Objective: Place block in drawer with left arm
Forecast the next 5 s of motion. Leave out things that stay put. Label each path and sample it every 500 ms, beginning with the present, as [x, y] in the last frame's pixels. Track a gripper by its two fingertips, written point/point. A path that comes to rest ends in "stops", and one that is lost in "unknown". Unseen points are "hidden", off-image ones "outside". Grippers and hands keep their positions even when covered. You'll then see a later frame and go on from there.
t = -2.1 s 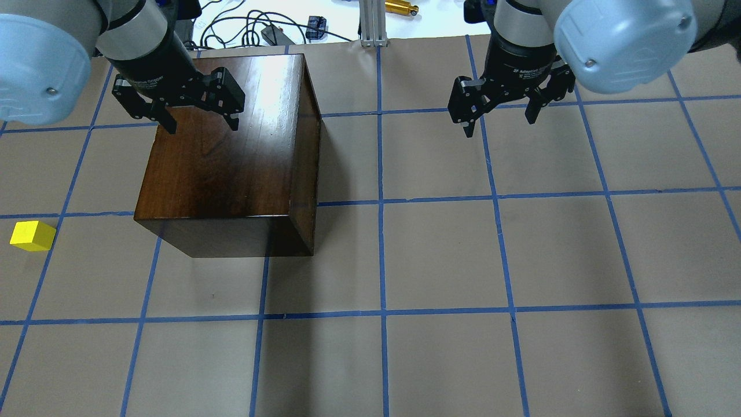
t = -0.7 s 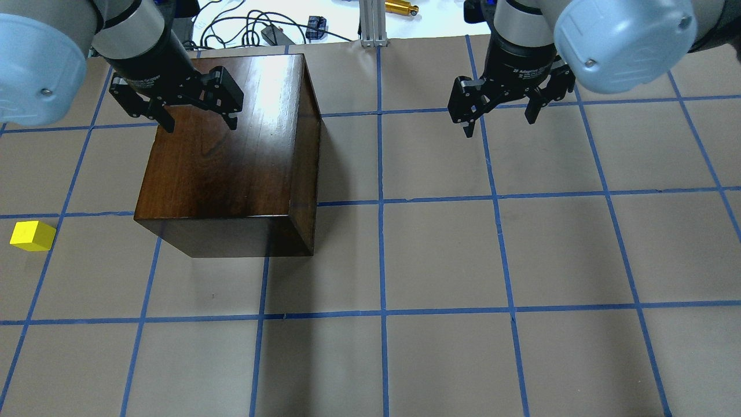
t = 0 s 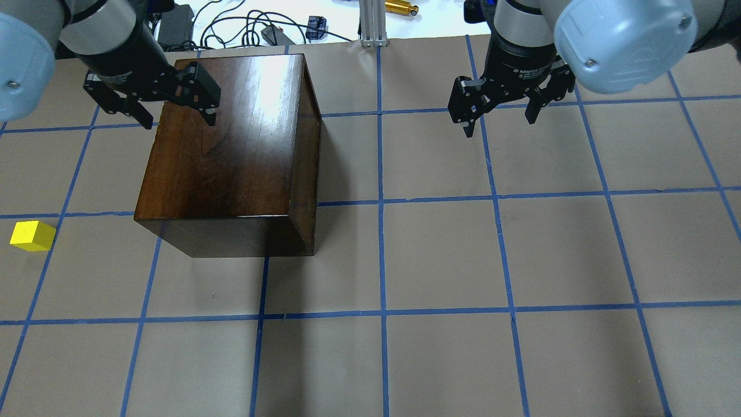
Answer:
left gripper: [148, 126]/[212, 124] [17, 148]/[79, 137] [5, 162]/[60, 153] [11, 175]/[57, 169] [43, 173]/[79, 165] [92, 162]/[117, 148] [121, 153]/[142, 140] [138, 153]/[155, 138] [149, 156]/[163, 139] [153, 161]/[165, 142] [134, 167]/[144, 144]

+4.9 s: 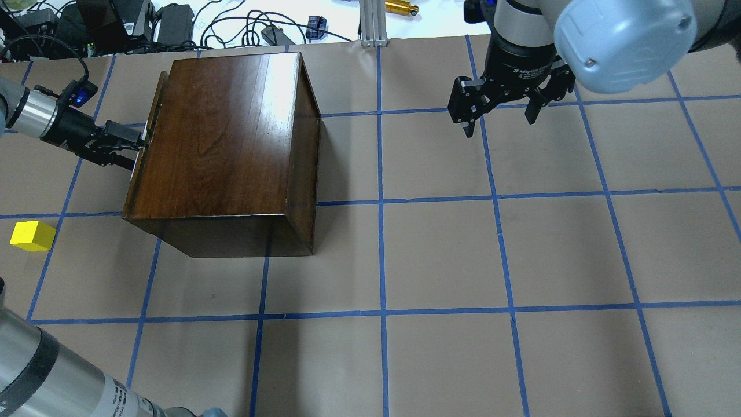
wooden drawer with metal handle: [203, 153] [188, 154] [170, 155] [156, 157] [148, 158] stops
left gripper: [135, 167]/[146, 144] [118, 171]/[127, 148] [94, 177]/[103, 153] [76, 182]/[85, 158] [60, 182]/[75, 162] [37, 178]/[64, 163] [18, 172]/[54, 157] [8, 166]/[57, 150] [42, 149]/[101, 134] [144, 124]/[206, 116] [166, 125]/[227, 121]

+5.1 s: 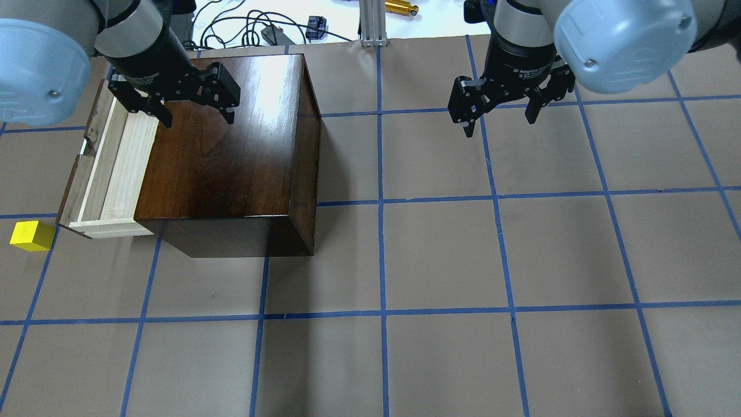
left gripper: [169, 125]/[230, 122] [157, 120]/[219, 119] [95, 118]/[153, 123] [26, 138]/[66, 152] [3, 159]/[23, 178] [7, 176]/[9, 197] [15, 193]/[3, 220] [27, 209]/[11, 249] [31, 217]/[16, 257] [39, 221]/[26, 262] [45, 222]/[33, 261]

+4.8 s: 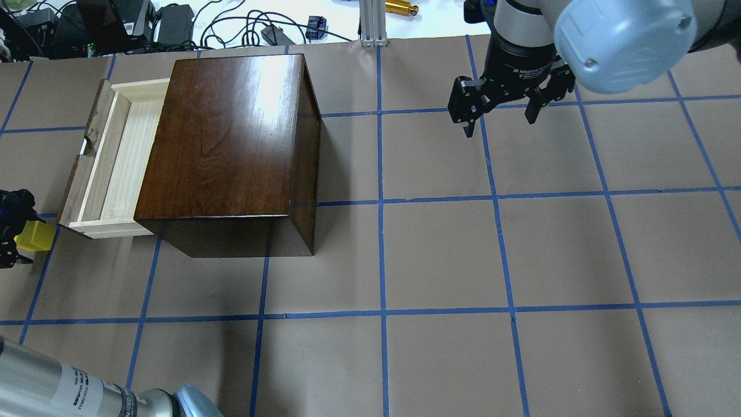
yellow block: [32, 236] [34, 236] [36, 238] [36, 239] [27, 233] [9, 218] hidden hidden [102, 133] [126, 155] [134, 165]
left gripper: [44, 221]/[31, 262] [47, 223]/[35, 259] [47, 226]/[38, 255] [46, 227]/[38, 254] [36, 221]/[29, 249] [16, 205]/[10, 235] outside outside [106, 121]/[101, 152] [134, 142]/[128, 174] [146, 148]/[133, 181]

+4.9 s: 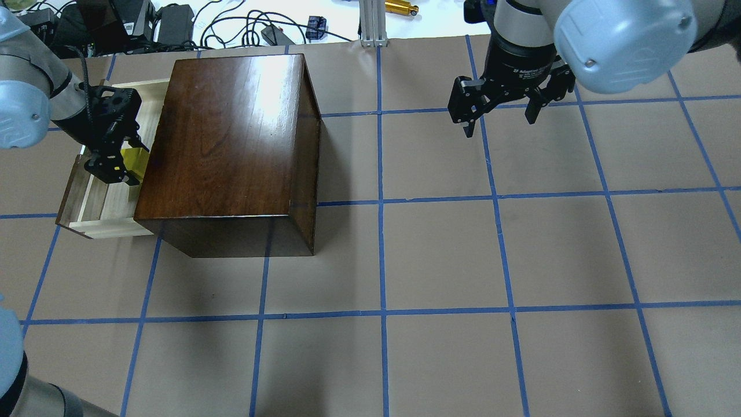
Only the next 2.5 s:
left gripper: [147, 149]/[134, 182] [132, 136]/[119, 177] [84, 124]/[71, 171] [75, 117]/[87, 160] [119, 115]/[158, 136] [159, 115]/[220, 116]

